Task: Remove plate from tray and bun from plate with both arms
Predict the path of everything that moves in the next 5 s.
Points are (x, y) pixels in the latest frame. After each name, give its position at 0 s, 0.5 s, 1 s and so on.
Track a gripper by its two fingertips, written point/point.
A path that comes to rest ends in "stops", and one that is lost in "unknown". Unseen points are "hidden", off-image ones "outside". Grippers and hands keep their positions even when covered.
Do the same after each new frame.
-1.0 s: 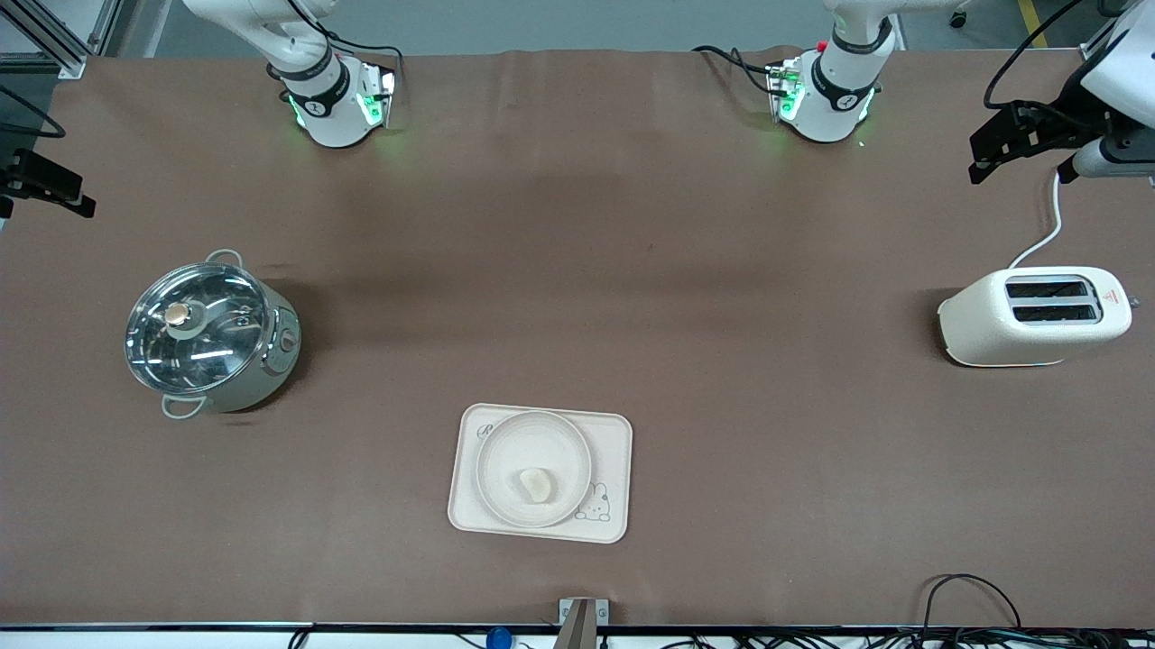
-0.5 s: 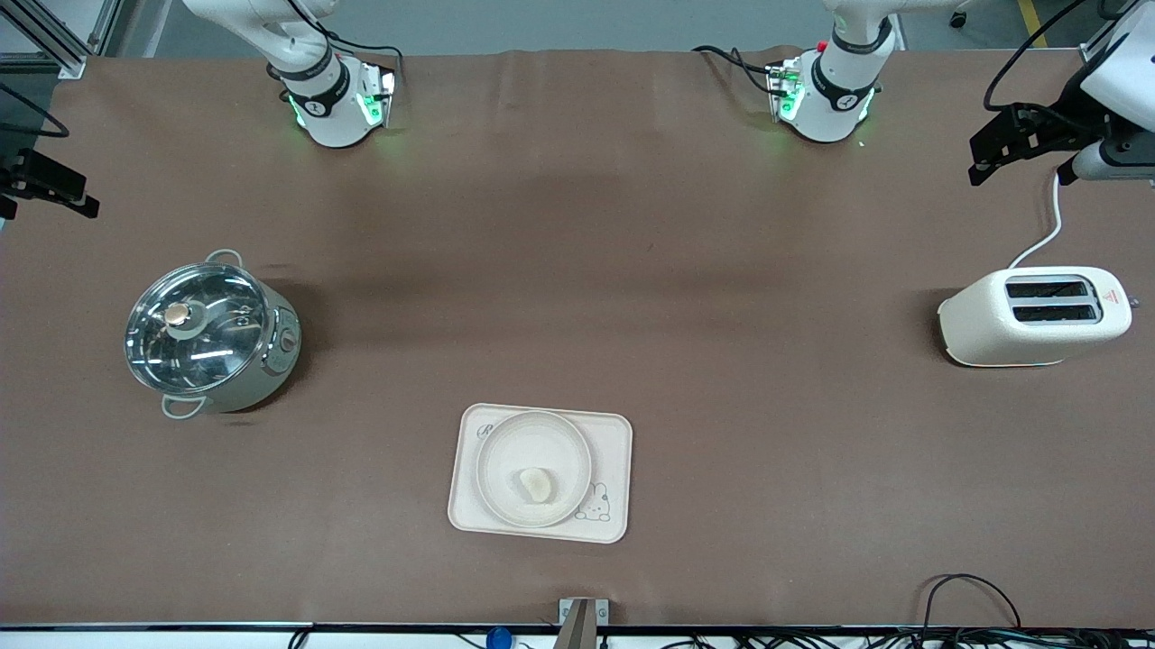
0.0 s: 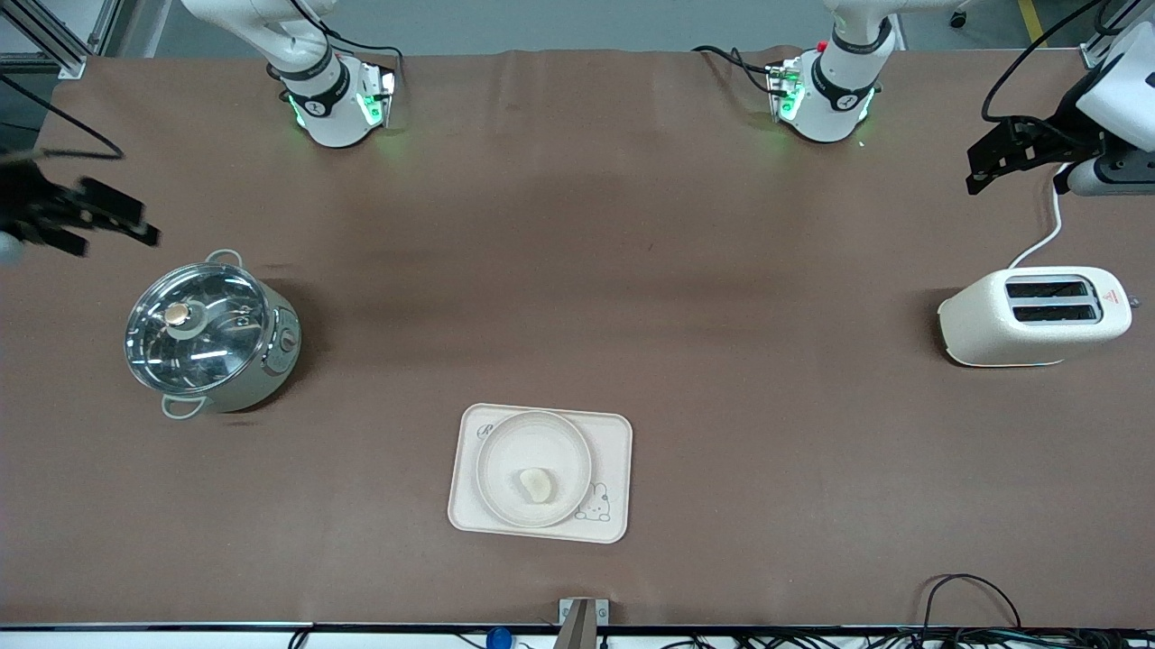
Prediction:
round cream plate: (534, 469) (534, 469) (534, 469) (534, 469) (534, 469) (537, 467) (564, 392) (553, 330) (558, 323) stops
small pale bun: (534, 483) (534, 483) (534, 483) (534, 483) (534, 483) (537, 485) (566, 413) (558, 349) (563, 337) hidden hidden
robot's left gripper: (972, 189)/(1052, 188) (973, 189)/(1053, 188) (971, 188)/(1052, 188) (970, 188)/(1051, 188) (970, 188)/(1051, 188) (971, 191)/(1051, 191) (974, 206)/(1055, 206) (961, 219)/(1040, 220) (902, 241)/(975, 242) (723, 311)/(782, 299) (593, 342)/(641, 323)
robot's right gripper: (85, 248)/(152, 239) (278, 376)/(327, 374) (416, 429)/(456, 437) (460, 450)/(495, 459) (473, 460)/(489, 464) (482, 465)/(484, 465) (515, 388)/(517, 388) (502, 331)/(504, 331) (507, 324)/(509, 323) (495, 332)/(522, 329) (432, 341)/(476, 334)

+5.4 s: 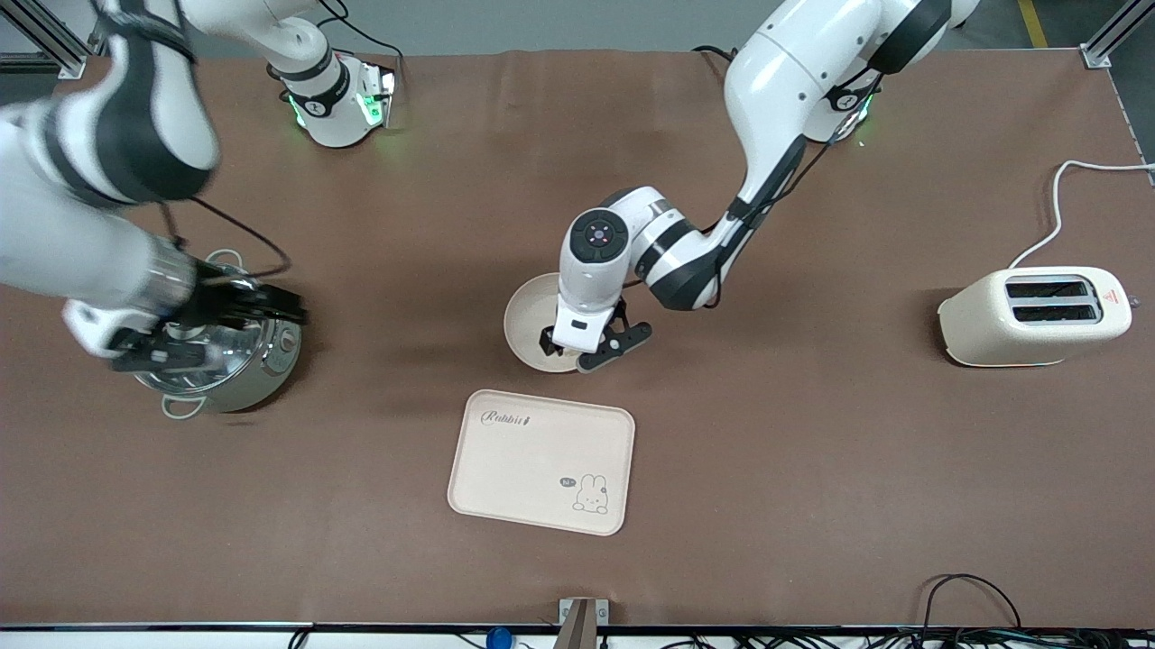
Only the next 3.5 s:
small pale bun: hidden hidden hidden hidden (759, 388) (816, 402) stops
robot's left gripper: (556, 351)/(598, 328) (548, 354)/(578, 331) (556, 350)/(570, 339) (600, 364)/(608, 357) (779, 405)/(788, 397) (815, 417)/(828, 408) (809, 434)/(847, 405) (890, 416)/(947, 392)
robot's right gripper: (236, 321)/(293, 317) (40, 248)/(112, 248) outside/(82, 204) (25, 197)/(104, 208) (28, 205)/(103, 215) stops

